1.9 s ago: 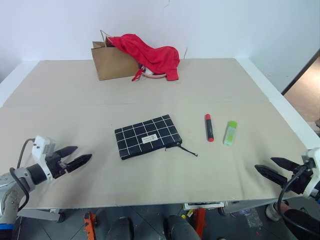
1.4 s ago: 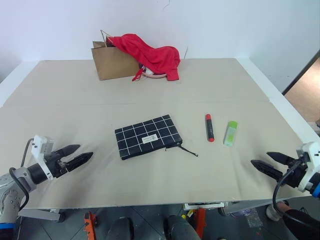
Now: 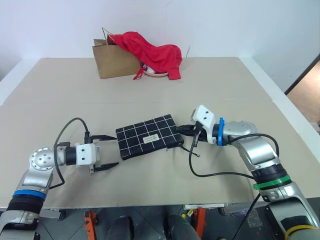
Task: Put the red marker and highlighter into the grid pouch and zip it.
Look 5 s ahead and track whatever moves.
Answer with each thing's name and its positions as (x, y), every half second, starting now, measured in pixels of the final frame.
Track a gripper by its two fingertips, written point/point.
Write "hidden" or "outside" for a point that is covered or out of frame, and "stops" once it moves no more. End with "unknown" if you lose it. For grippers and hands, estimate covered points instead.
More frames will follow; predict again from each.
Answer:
black grid pouch: (149, 136) (148, 136) (146, 137) (148, 135) (150, 132) (148, 116) (148, 115) (147, 115) (147, 116) (149, 116) (151, 117)
left gripper: (118, 139)/(119, 163) (124, 135)/(126, 160) (135, 130)/(136, 152) (137, 133)/(138, 148) (138, 136)/(140, 143) (140, 120)/(142, 125) (141, 119)/(143, 123) (141, 121)/(143, 125) (142, 121)/(143, 126) (143, 121)/(145, 126) (145, 122)/(146, 127)
right gripper: (177, 127)/(175, 130) (173, 132)/(171, 136) (170, 134)/(169, 137) (172, 121)/(168, 128) (173, 109)/(167, 119) (192, 92)/(182, 103) (183, 112)/(175, 120) (173, 116)/(171, 118) (153, 124)/(151, 126) (136, 134)/(134, 136) (197, 118)/(186, 131)

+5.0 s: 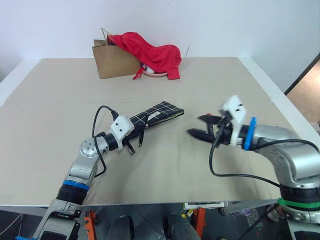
black grid pouch: (151, 117) (154, 117) (154, 116) (152, 117) (154, 119) (154, 121) (154, 119) (155, 123) (156, 128) (154, 128) (160, 121)
green highlighter: hidden (230, 132) (231, 131) (234, 117) (195, 123) (193, 122) (195, 124) (194, 122) (174, 133) (161, 129) (164, 120)
left gripper: (145, 122)/(146, 127) (147, 123)/(149, 128) (148, 124)/(150, 128) (146, 124)/(147, 128) (146, 127)/(148, 131) (146, 125)/(147, 130) (145, 125)/(147, 130) (147, 131)/(149, 136) (149, 133)/(150, 137) (147, 131)/(149, 135) (147, 126)/(149, 131)
right gripper: (197, 118)/(186, 131) (224, 129)/(211, 133) (236, 133)/(226, 134) (238, 121)/(230, 122) (199, 120)/(196, 130) (195, 119)/(193, 128) (198, 119)/(196, 130) (198, 119)/(195, 128) (176, 127)/(175, 137) (161, 123)/(161, 135) (176, 110)/(173, 134)

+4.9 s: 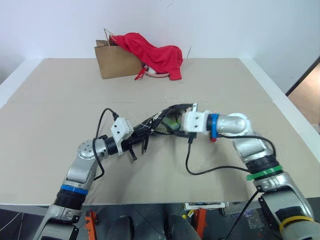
black grid pouch: (161, 123) (156, 115) (154, 109) (158, 116) (160, 121) (159, 122) (157, 124) (155, 125) (158, 123) (158, 122) (158, 120)
green highlighter: (165, 121) (161, 115) (159, 110) (162, 116) (163, 120) (162, 121) (161, 123) (157, 125) (157, 122) hidden hidden
red-capped black marker: (212, 127) (211, 127) (211, 127) (213, 104) (208, 104) (202, 119) (201, 116) (186, 130) (171, 125) (159, 121) (158, 120)
left gripper: (147, 128)/(150, 133) (145, 119)/(146, 123) (143, 111)/(145, 114) (146, 118)/(148, 121) (149, 122)/(150, 125) stops
right gripper: (171, 107)/(170, 133) (195, 120)/(186, 136) (215, 131)/(199, 138) (221, 108)/(212, 115) (219, 105)/(215, 113) (214, 116)/(213, 124) (213, 113)/(212, 121) (196, 125)/(197, 132) (179, 119)/(179, 127) (162, 115)/(165, 134) (182, 105)/(180, 128)

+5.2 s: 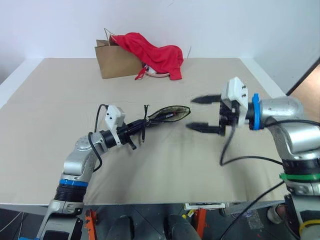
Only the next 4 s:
black grid pouch: (158, 119) (160, 123) (162, 119) (165, 116) (163, 117) (165, 115) (168, 121) (172, 131) (175, 142)
left gripper: (147, 121)/(149, 125) (151, 125)/(153, 129) (155, 124)/(157, 128) (155, 118)/(157, 121) (154, 119)/(156, 122) (154, 119)/(156, 123) (156, 125)/(158, 130) (158, 134)/(161, 141) (161, 143)/(165, 152)
right gripper: (190, 101)/(186, 125) (157, 128)/(149, 140) (149, 134)/(141, 142) (151, 133)/(150, 134) (165, 122)/(163, 124) (200, 105)/(199, 107) (216, 110)/(213, 114) (226, 123)/(220, 132) (237, 136)/(226, 150)

